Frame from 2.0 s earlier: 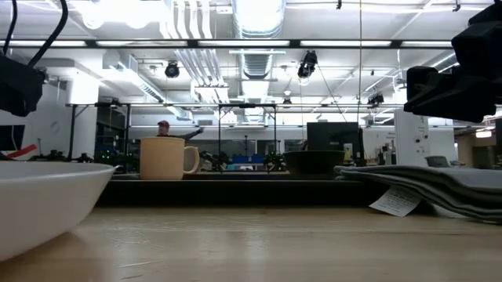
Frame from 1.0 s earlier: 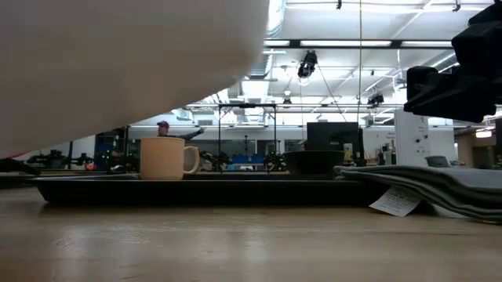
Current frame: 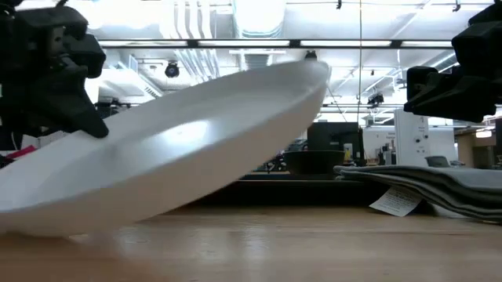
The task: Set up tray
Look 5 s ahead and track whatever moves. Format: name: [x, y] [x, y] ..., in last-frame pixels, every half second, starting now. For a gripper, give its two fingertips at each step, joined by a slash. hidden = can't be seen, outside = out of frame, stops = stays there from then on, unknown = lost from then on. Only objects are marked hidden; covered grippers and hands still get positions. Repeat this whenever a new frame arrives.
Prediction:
white plate: [153, 150] [159, 142] [165, 133] [147, 148] [136, 150] [147, 156] [154, 161] [155, 162] [182, 177] [188, 180] [188, 180]
robot's left gripper: [106, 137]/[106, 137] [122, 107]/[122, 107] [118, 112]/[118, 112] [120, 127]/[120, 127] [119, 130]/[119, 130] [120, 143]/[120, 143] [124, 144]/[124, 144] [124, 144]/[124, 144] [122, 145]/[126, 144] [124, 146]/[130, 145] [135, 144]/[137, 141]

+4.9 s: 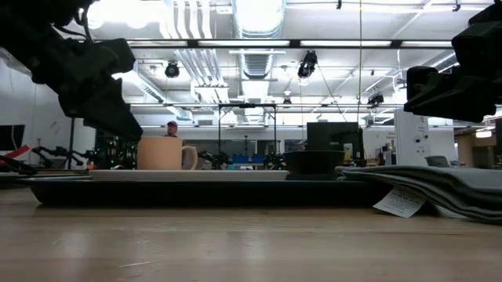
white plate: [188, 180] [188, 180] [188, 180] [181, 180] [170, 180] stops
robot's left gripper: [137, 140]/[140, 137] [137, 172]/[137, 172] [128, 174]/[127, 177] [105, 184]/[102, 186] [88, 186]/[85, 190] [114, 159]/[110, 160] [170, 138]/[166, 138] [185, 92]/[178, 87] [153, 63]/[145, 55] [121, 51]/[111, 42] [94, 33]/[80, 24]

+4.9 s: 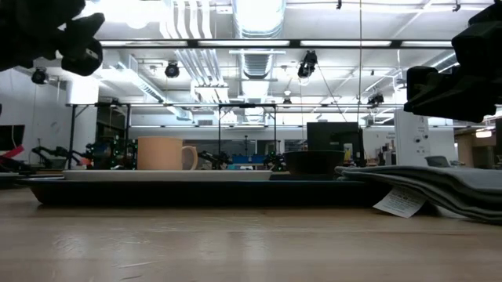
robot's left gripper: [97, 29]/[84, 20] [93, 49]/[78, 42] [92, 63]/[77, 57] [94, 80]/[80, 75] [96, 88]/[81, 83] [96, 87]/[82, 82] [97, 87]/[82, 82] [97, 87]/[82, 83] [99, 77]/[85, 73] stops
robot's right gripper: [412, 113]/[405, 112] [412, 113]/[405, 112] [412, 113]/[405, 112] [412, 113]/[405, 111] [401, 103]/[395, 100] [399, 55]/[394, 54] outside outside [343, 20]/[343, 22] [327, 70]/[331, 66] [312, 105]/[312, 104]

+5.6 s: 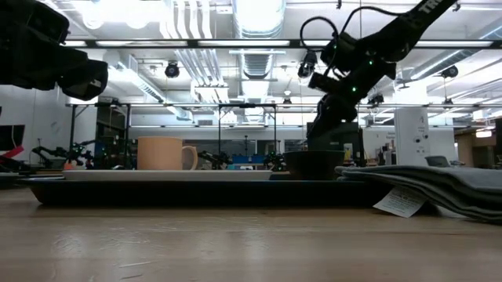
dark green bowl: [314, 166] [314, 166] [316, 164] [321, 161] [306, 146] [287, 130] [264, 124] [229, 131] [201, 138] [193, 143] [185, 148]
robot's left gripper: [99, 80]/[85, 75] [99, 80]/[85, 75] [99, 80]/[85, 75] [99, 80]/[85, 75] [99, 80]/[85, 75] [99, 80]/[85, 75] [99, 81]/[85, 75] [99, 83]/[85, 77] [99, 85]/[85, 80] [99, 91]/[85, 85] [99, 91]/[85, 86]
robot's right gripper: [307, 139]/[307, 138] [313, 156]/[313, 155] [318, 162]/[319, 161] [316, 157]/[316, 156] [301, 142]/[301, 142] [293, 126]/[293, 126] [278, 119]/[278, 119] [248, 124]/[248, 124] [218, 125]/[218, 125] [203, 134]/[203, 134] [209, 145]/[209, 145]

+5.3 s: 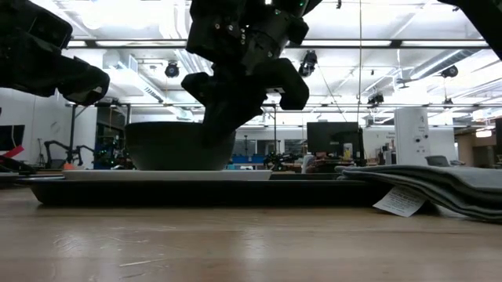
robot's right gripper: [207, 144]/[207, 144] [206, 142]/[201, 142] [206, 130]/[194, 131] [211, 114]/[198, 117] [248, 103]/[235, 112] [278, 106]/[265, 115] [291, 121]/[282, 128] [309, 99]/[306, 107] [340, 112]/[343, 123] [372, 110]/[374, 123] [466, 112]/[466, 125]

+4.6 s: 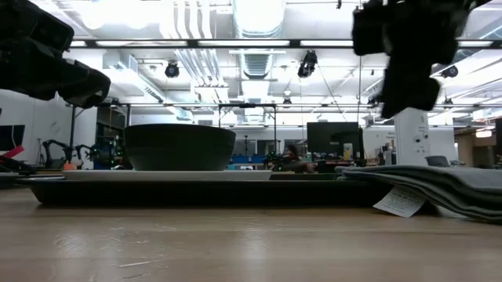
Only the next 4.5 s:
folded grey cloth napkin: [449, 190] [449, 190] [449, 190] [448, 190] [446, 191] [445, 191] [445, 191] [441, 193] [435, 194] [435, 194]
robot's right gripper: [385, 106]/[387, 119] [477, 117]/[478, 130] outside outside outside [499, 170]/[500, 183] [497, 166]/[498, 184] [498, 180]/[499, 194] outside outside

